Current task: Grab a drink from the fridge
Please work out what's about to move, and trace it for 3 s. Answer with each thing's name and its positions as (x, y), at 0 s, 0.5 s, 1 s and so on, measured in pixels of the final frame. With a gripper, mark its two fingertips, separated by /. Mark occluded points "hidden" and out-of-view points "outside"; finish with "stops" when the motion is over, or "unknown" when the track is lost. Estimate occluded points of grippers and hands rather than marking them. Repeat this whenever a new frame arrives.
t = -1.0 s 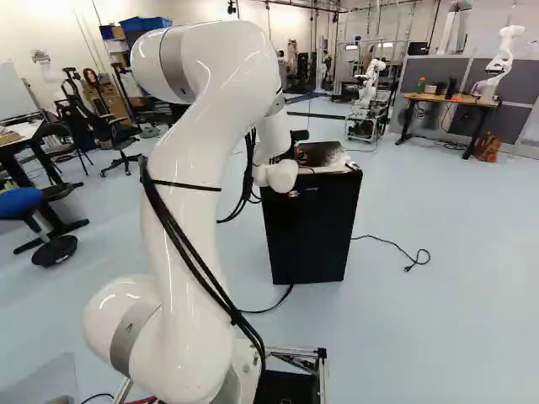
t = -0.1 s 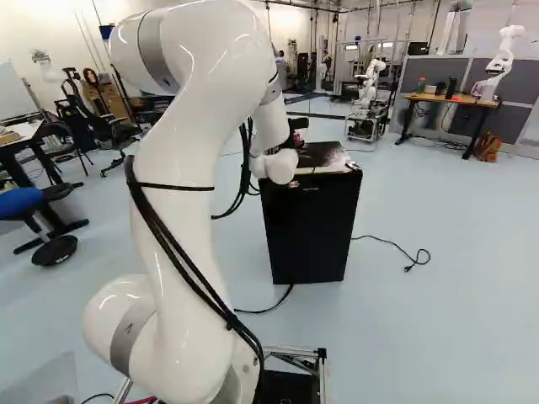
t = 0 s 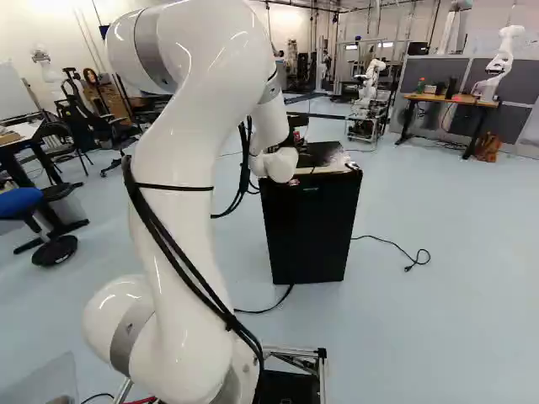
red soda can: (295, 141) (295, 136) (291, 136) (284, 140) (274, 147) (262, 160) (253, 174)
robot gripper: (289, 142)/(304, 144) (288, 138)/(304, 140) (285, 138)/(302, 140) (277, 142)/(294, 144) (267, 149)/(284, 151) (254, 163)/(272, 165) (245, 177)/(264, 179)

